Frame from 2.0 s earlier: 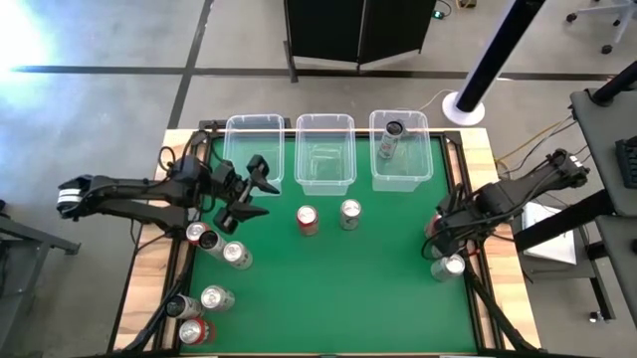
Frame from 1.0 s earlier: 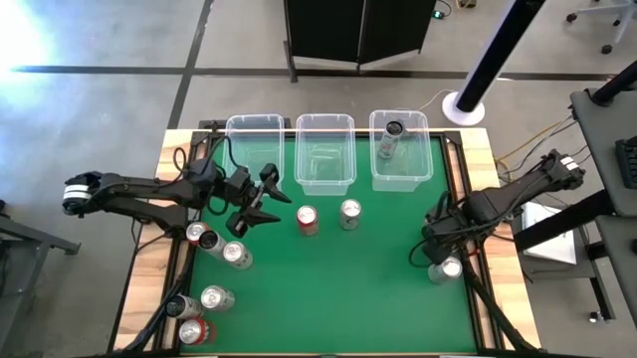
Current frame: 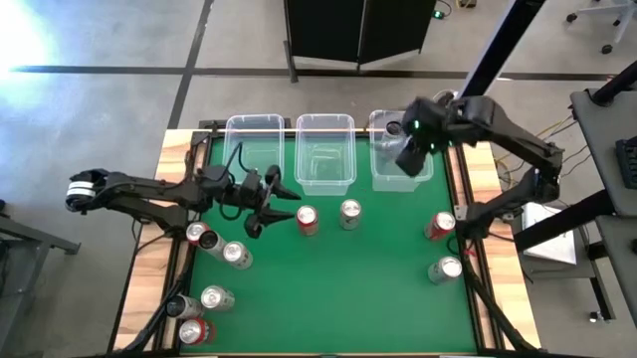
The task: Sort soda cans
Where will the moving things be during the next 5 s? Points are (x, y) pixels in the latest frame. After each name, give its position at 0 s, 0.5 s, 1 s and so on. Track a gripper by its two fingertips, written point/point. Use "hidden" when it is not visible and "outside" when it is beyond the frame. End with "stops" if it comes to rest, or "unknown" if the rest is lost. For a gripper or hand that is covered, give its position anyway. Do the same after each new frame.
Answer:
slim silver can with black top: (392, 145) (384, 140) (387, 154) stops
left gripper: (302, 198)/(295, 215) (308, 189)/(309, 205) (301, 201)/(299, 218) (300, 206)/(297, 223) (282, 205)/(280, 221) (246, 203)/(246, 221) (227, 212)/(221, 232) (219, 222)/(209, 243) (218, 228)/(206, 249) (218, 231)/(207, 250) (219, 234)/(210, 249)
right gripper: (398, 134)/(391, 150) (390, 130)/(381, 145) (393, 144)/(383, 158) (393, 146)/(383, 160) (396, 140)/(382, 161) (383, 148)/(374, 172) (360, 171)/(355, 197) (352, 179)/(349, 206) stops

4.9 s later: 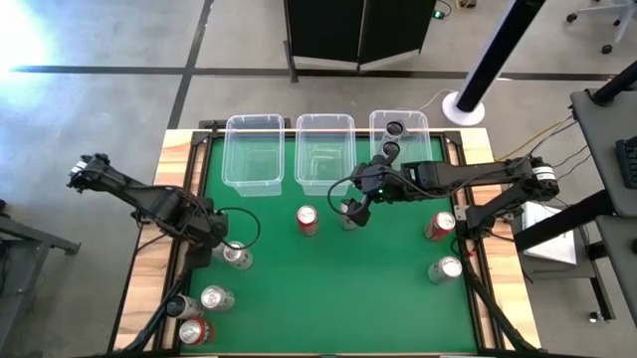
slim silver can with black top: (215, 245) (222, 237) (236, 218) (290, 234) (317, 249) (323, 263) stops
left gripper: (218, 236)/(209, 251) (222, 228)/(215, 243) (234, 210)/(229, 226) (285, 225)/(281, 242) (318, 238)/(313, 255) (326, 251)/(321, 268) (324, 254)/(319, 271) (325, 250)/(318, 274) (319, 250)/(309, 277) (310, 243)/(303, 269) (302, 233)/(298, 257)
right gripper: (351, 179)/(348, 206) (351, 180)/(348, 206) (350, 185)/(346, 211) (357, 189)/(353, 220) (375, 210)/(372, 236) (381, 219)/(379, 246) (383, 224)/(382, 252) (373, 237)/(369, 265) (341, 247)/(338, 276) (329, 249)/(329, 275) (324, 250)/(327, 271)

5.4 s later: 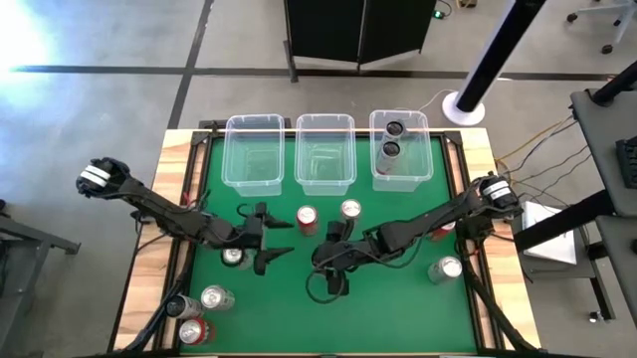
slim silver can with black top: (322, 262) (349, 214) (376, 167) (393, 139) (395, 140) (395, 140) (395, 140) (395, 141) (397, 145) (402, 151) (402, 151)
left gripper: (295, 225)/(295, 249) (293, 209)/(295, 233) (292, 194)/(296, 216) (290, 182)/(296, 204) (290, 176)/(297, 199) (292, 172)/(300, 194) (293, 161)/(303, 181) (295, 153)/(306, 172) (300, 162)/(309, 181) (303, 170)/(310, 190) (293, 195)/(295, 218)
right gripper: (320, 251)/(324, 267) (350, 203)/(350, 219) (379, 155)/(376, 171) (397, 127)/(392, 143) (398, 128)/(393, 144) (398, 128)/(393, 144) (398, 128)/(393, 144) (398, 129)/(393, 145) (400, 132)/(395, 148) (405, 136)/(400, 154) (389, 130)/(383, 154)

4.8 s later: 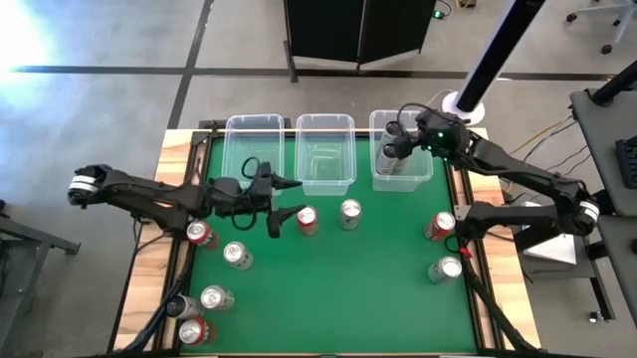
slim silver can with black top: (185, 307) (185, 307) hidden hidden hidden (185, 307) (185, 307) hidden hidden hidden (212, 266)
left gripper: (303, 183)/(307, 205) (261, 223)/(256, 244) (231, 254)/(220, 274) (216, 276)/(203, 296) (203, 292)/(187, 311) (195, 297)/(179, 315) (191, 299)/(178, 315) (190, 300)/(179, 314) (195, 292)/(185, 306) (204, 277)/(194, 291) (212, 262)/(202, 276)
right gripper: (405, 129)/(398, 154) (379, 155)/(371, 177) (368, 177)/(359, 200) (362, 188)/(353, 212) (359, 194)/(350, 219) stops

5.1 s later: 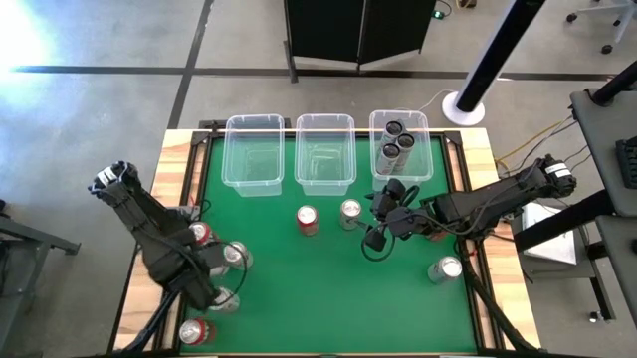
slim silver can with black top: (212, 266) (235, 257) (257, 272) (287, 278) (313, 275) (311, 272) (300, 267) stops
left gripper: (214, 260)/(204, 273) (235, 250)/(226, 264) (258, 263)/(249, 278) (289, 268)/(281, 283) (315, 264)/(308, 280) (313, 260)/(307, 277) (302, 256)/(296, 273) (302, 255)/(296, 272) (304, 253)/(298, 271) (303, 250)/(295, 274) (299, 249)/(290, 274)
right gripper: (363, 196)/(353, 221) (363, 197)/(353, 222) (363, 197)/(353, 222) (364, 200)/(355, 225) (365, 203)/(357, 228) (366, 203)/(358, 227) (366, 202)/(358, 227) (366, 201)/(358, 227) (366, 201)/(358, 227) (366, 201)/(358, 227) (358, 209)/(351, 236)

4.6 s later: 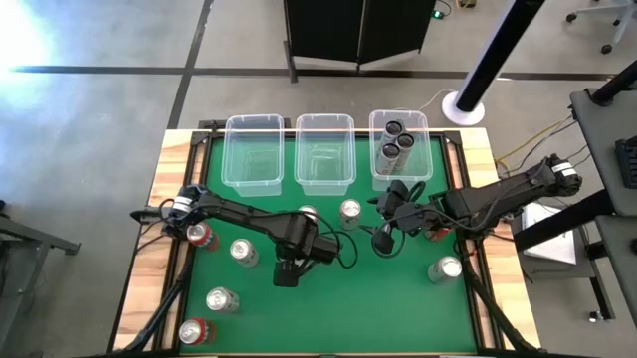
slim silver can with black top: (298, 264) (297, 264) (296, 264) (296, 264) (296, 264) (296, 264) (296, 264) (300, 260) (339, 226) (397, 169) (403, 165)
left gripper: (303, 250)/(295, 274) (298, 249)/(289, 274) (293, 248)/(283, 273) (289, 248)/(279, 272) (289, 248)/(281, 272) (290, 248)/(282, 272) (290, 247)/(282, 271) (286, 236)/(284, 260) (293, 223)/(295, 250) (299, 222)/(300, 248) (308, 222)/(310, 247)
right gripper: (366, 201)/(358, 227) (356, 210)/(350, 238) (346, 220)/(341, 249) (332, 230)/(329, 260) (305, 241)/(302, 273) (292, 244)/(290, 274) (292, 250)/(293, 269) (297, 248)/(299, 265) (337, 214)/(340, 232) (398, 156)/(398, 174) (406, 152)/(404, 170)

